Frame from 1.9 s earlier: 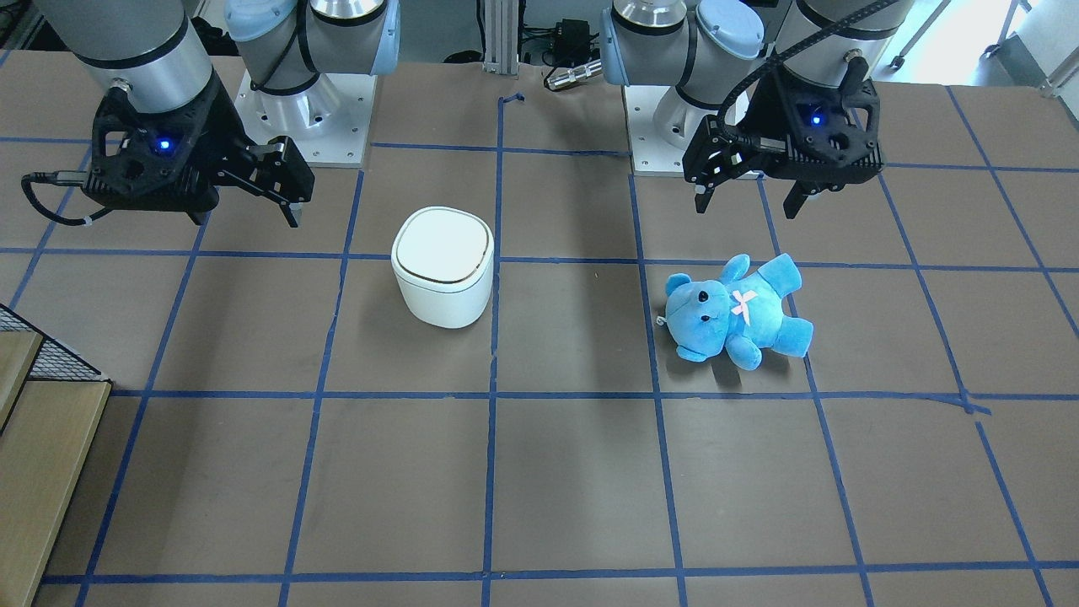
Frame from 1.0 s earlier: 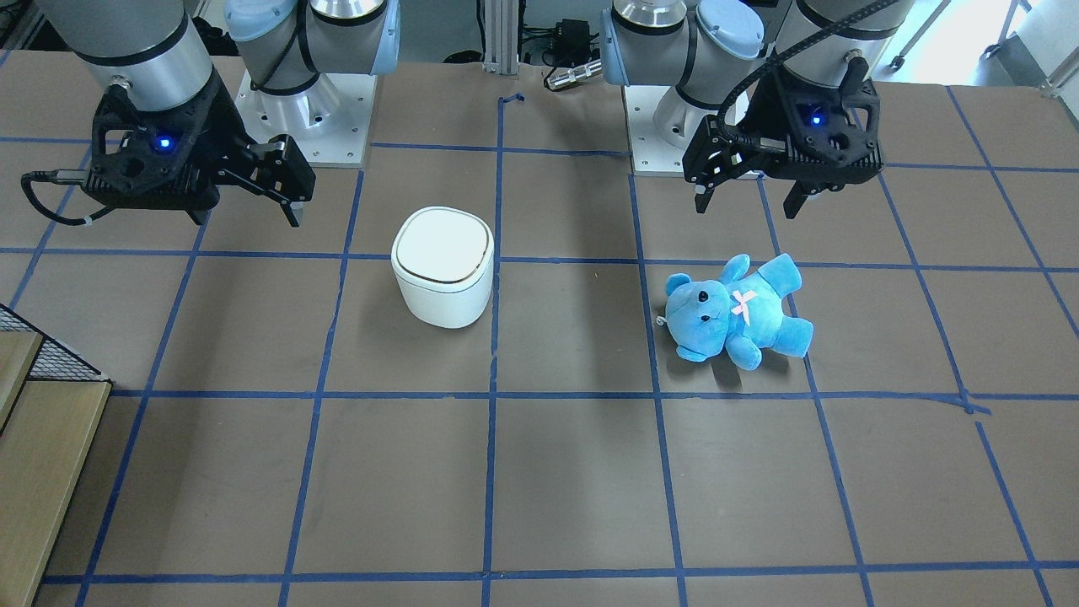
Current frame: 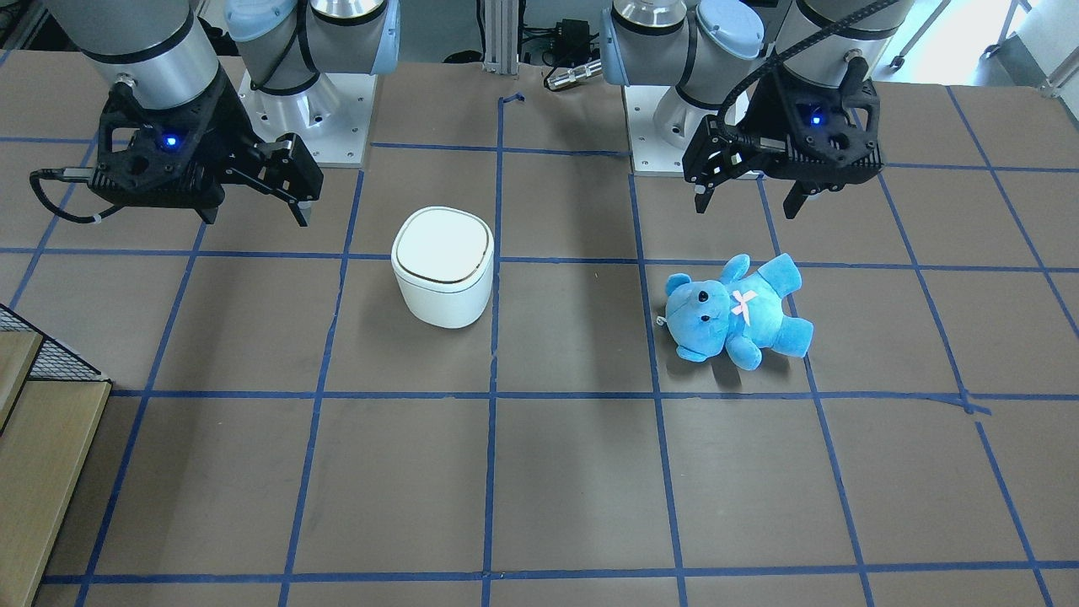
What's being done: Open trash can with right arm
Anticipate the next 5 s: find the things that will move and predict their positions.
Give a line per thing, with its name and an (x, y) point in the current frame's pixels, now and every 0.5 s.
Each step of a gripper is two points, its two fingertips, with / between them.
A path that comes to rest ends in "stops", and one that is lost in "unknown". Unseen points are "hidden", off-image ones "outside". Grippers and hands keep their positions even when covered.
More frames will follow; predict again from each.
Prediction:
robot's right gripper: (307, 220)/(223, 215) (315, 220)/(230, 214) (392, 219)/(312, 211) (432, 217)/(399, 213) (422, 216)/(422, 216) (429, 215)/(429, 215) (419, 225)/(419, 225) (416, 234)/(416, 234) (424, 235)/(424, 235) (420, 235)/(420, 235) (417, 224)/(417, 224)

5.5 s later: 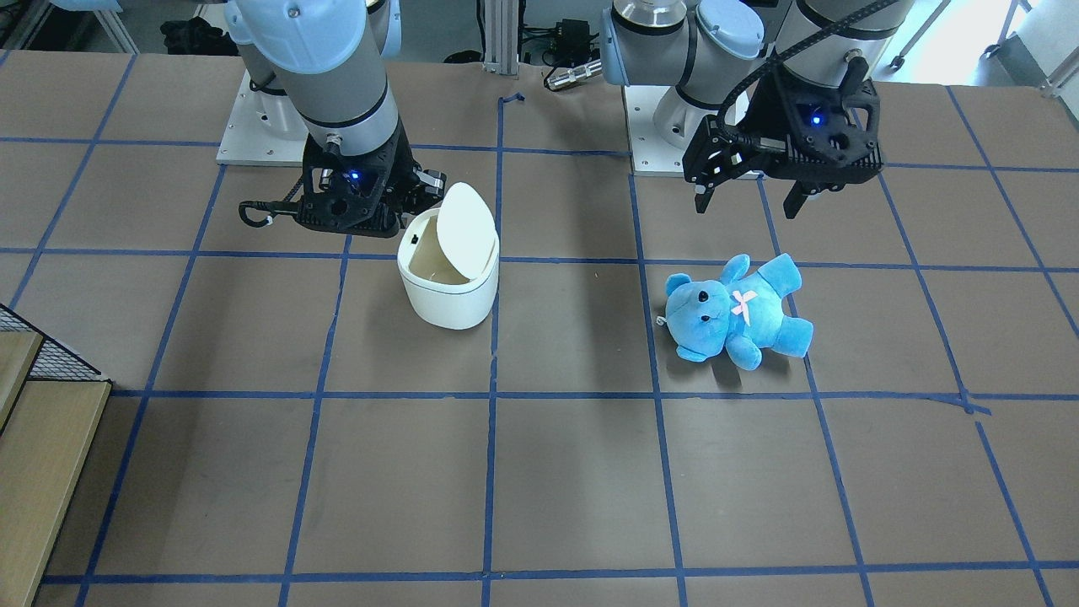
robot's right gripper: (399, 221)/(398, 221) (357, 234)/(321, 234) (316, 236)/(236, 246) (288, 251)/(195, 262) (268, 254)/(176, 255) (266, 249)/(178, 244) (274, 237)/(188, 232) (260, 236)/(170, 230) (261, 234)/(172, 227) (272, 228)/(186, 218) (286, 226)/(200, 216)

